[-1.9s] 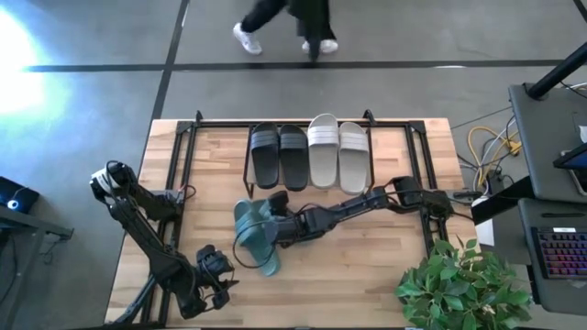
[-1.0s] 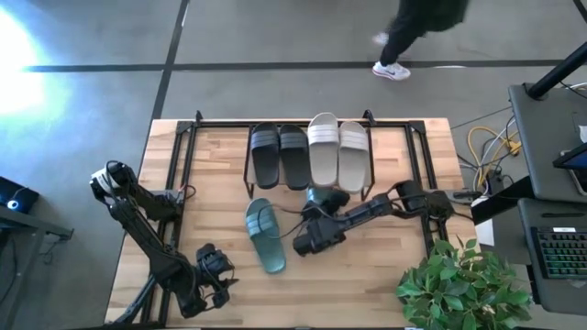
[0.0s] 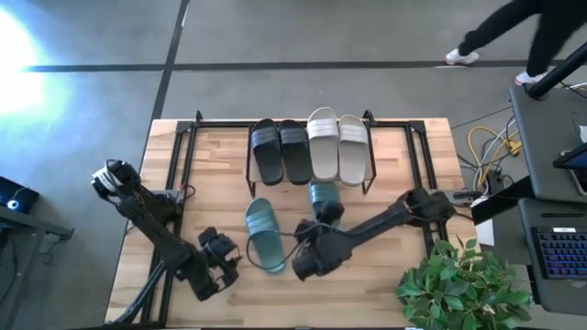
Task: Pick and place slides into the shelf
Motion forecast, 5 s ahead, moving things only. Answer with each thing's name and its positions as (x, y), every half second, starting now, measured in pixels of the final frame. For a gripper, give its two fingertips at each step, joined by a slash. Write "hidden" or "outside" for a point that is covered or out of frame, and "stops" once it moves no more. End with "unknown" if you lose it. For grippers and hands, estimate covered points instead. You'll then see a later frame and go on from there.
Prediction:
teal slide: (326, 211) (326, 210) (326, 209) (324, 205) (322, 197) (320, 190) (319, 186) (319, 183) stops
teal slide: (265, 236) (274, 229) (283, 223) (288, 214) (288, 204) (289, 194) (288, 192) (288, 190) (287, 187) (287, 183) (290, 179)
robot's left gripper: (238, 250)/(243, 259) (260, 226)/(262, 229) (268, 231)/(268, 234) (272, 267)/(272, 269) (279, 262)/(280, 264) (296, 230)/(297, 232) (280, 229)/(281, 231) (263, 245)/(264, 247) (258, 255)/(260, 257) (257, 257)/(259, 259) (257, 264)/(257, 266)
robot's right gripper: (312, 218)/(317, 209) (319, 210)/(324, 204) (336, 232)/(339, 227) (334, 252)/(334, 252) (327, 225)/(327, 225) (332, 230)/(332, 230) (325, 238)/(325, 238) (320, 217)/(320, 217) (297, 237)/(297, 237) (269, 222)/(269, 222) (270, 192)/(270, 192)

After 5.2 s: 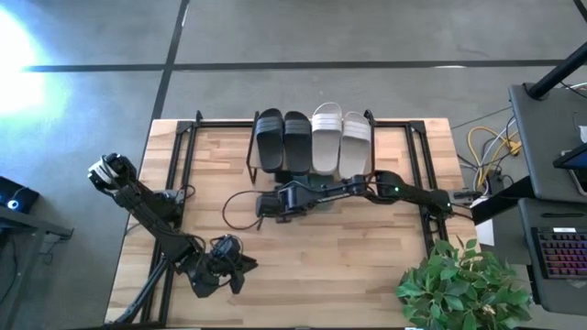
teal slide: (318, 180) (319, 176) (320, 176) (321, 177) (322, 177) (322, 178) (321, 175) (320, 170) (319, 164) stops
teal slide: (292, 178) (293, 176) (293, 176) (293, 179) (293, 182) (294, 183) (295, 180) (294, 172) (293, 165) stops
robot's left gripper: (257, 263)/(257, 265) (257, 258)/(258, 260) (228, 192)/(230, 195) (233, 165)/(235, 166) (249, 161)/(249, 161) (253, 181)/(253, 181) (237, 180)/(237, 180) (236, 179)/(236, 179) (238, 182)/(238, 182) stops
robot's right gripper: (278, 189)/(278, 189) (272, 193)/(272, 193) (282, 217)/(282, 217) (308, 193)/(308, 193) (313, 188)/(313, 188) (330, 211)/(330, 211) (311, 224)/(311, 224) (296, 213)/(296, 213) (293, 199)/(293, 199) (316, 218)/(316, 218) (311, 194)/(311, 194)

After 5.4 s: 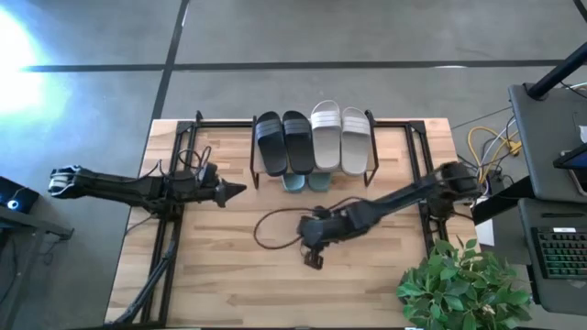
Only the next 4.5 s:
robot's left gripper: (245, 186)/(245, 186) (238, 207)/(238, 207) (206, 188)/(206, 188) (213, 192)/(213, 192) (227, 204)/(227, 204) (224, 212)/(224, 212) stops
robot's right gripper: (302, 240)/(302, 240) (330, 198)/(330, 198) (393, 162)/(393, 162) (379, 185)/(379, 185) (375, 189)/(375, 189) (371, 191)/(371, 191) stops

